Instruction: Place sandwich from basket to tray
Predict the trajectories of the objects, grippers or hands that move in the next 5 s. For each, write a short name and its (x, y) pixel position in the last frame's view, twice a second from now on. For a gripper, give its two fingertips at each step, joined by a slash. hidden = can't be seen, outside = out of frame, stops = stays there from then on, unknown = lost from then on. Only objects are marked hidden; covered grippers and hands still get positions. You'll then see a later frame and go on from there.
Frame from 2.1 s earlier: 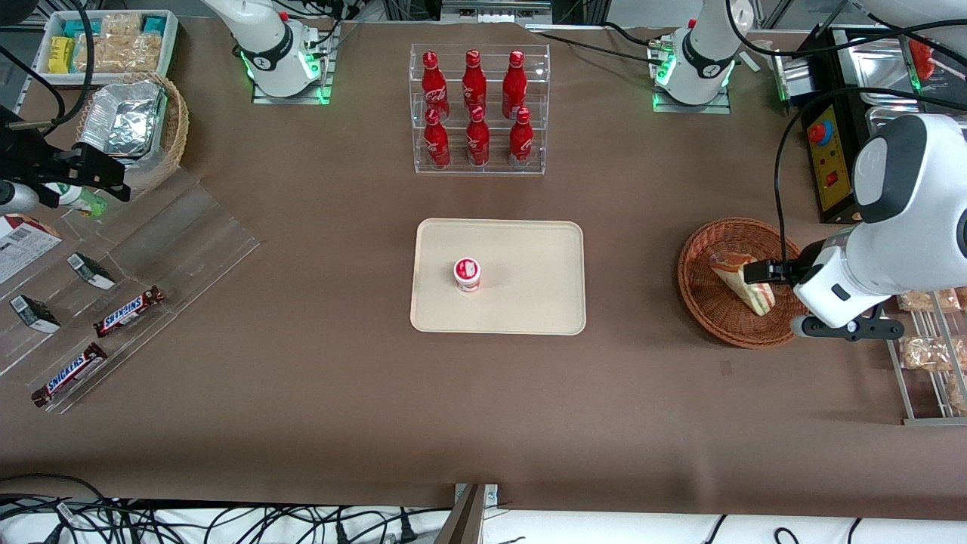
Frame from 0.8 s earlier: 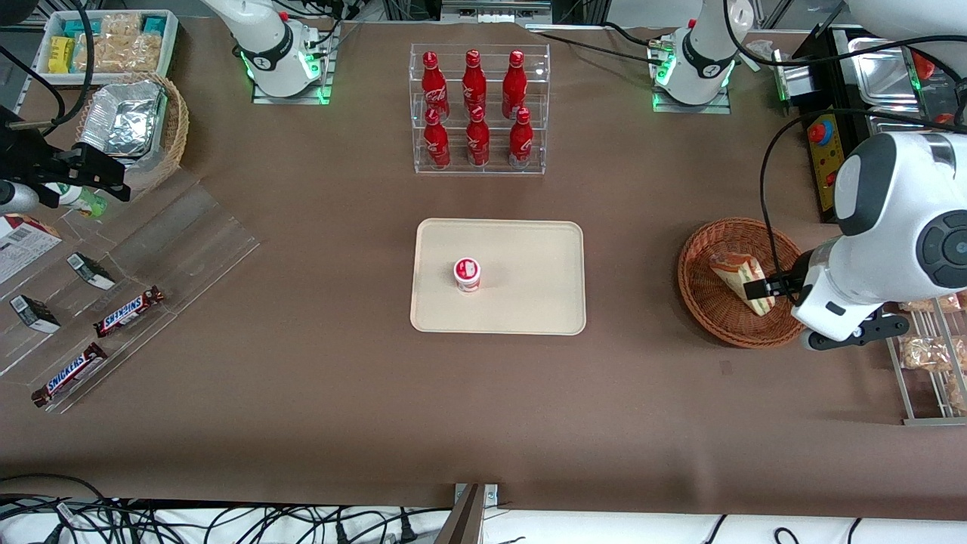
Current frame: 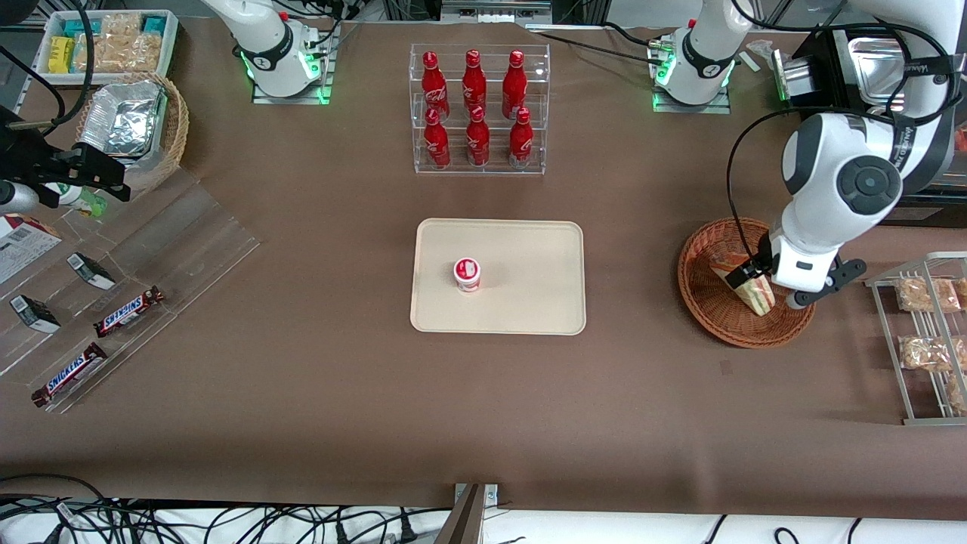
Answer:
triangular sandwich: (745, 283) (745, 283) (745, 283) (745, 283) (745, 283) (746, 284) (757, 288) (686, 279) (605, 268) (539, 269) (529, 273)
gripper: (735, 283)/(773, 261) (737, 282)/(771, 256) (735, 280)/(768, 254) (732, 283)/(762, 255) (728, 280)/(755, 256) (738, 276)/(749, 266) (749, 276)/(761, 266) (714, 245)/(732, 239) (602, 233)/(622, 231) (529, 244)/(547, 243) (523, 251)/(540, 251)

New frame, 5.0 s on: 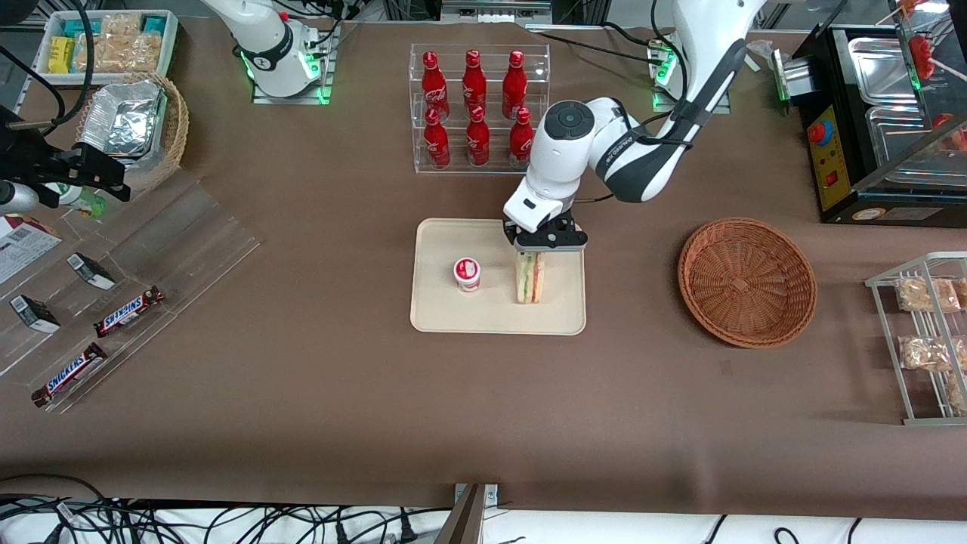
triangular sandwich: (529, 274) (539, 279) stops
gripper: (523, 251)/(540, 251) (533, 258)/(550, 258) (541, 266)/(557, 265) (538, 264)/(555, 262) (537, 264)/(554, 262) (535, 265)/(555, 263) (522, 261)/(561, 256) (501, 243)/(542, 233) (568, 269)/(617, 257) (628, 284)/(679, 267) (661, 297)/(713, 281)

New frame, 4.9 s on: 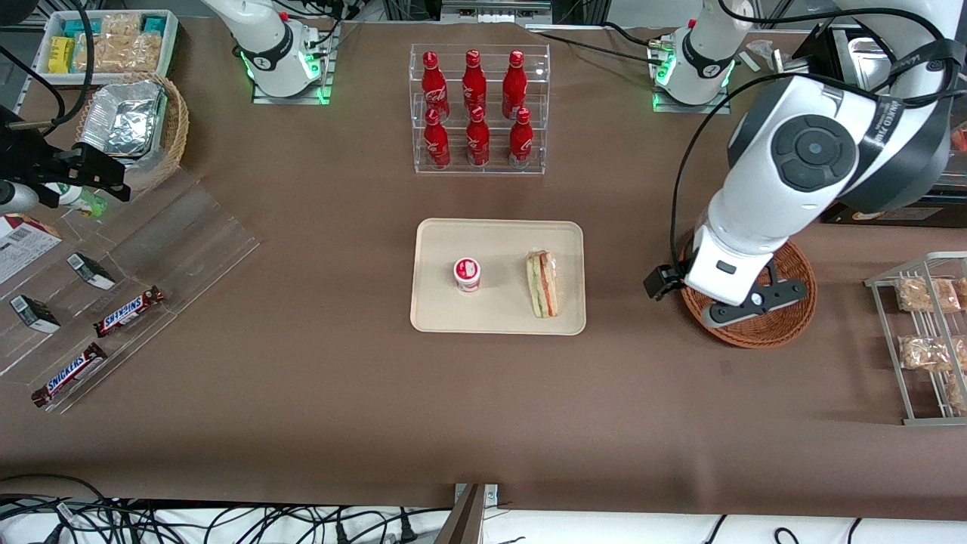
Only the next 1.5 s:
gripper: (657, 295)/(708, 279) (740, 295)/(792, 290) (766, 293)/(820, 297) (783, 292)/(840, 295)

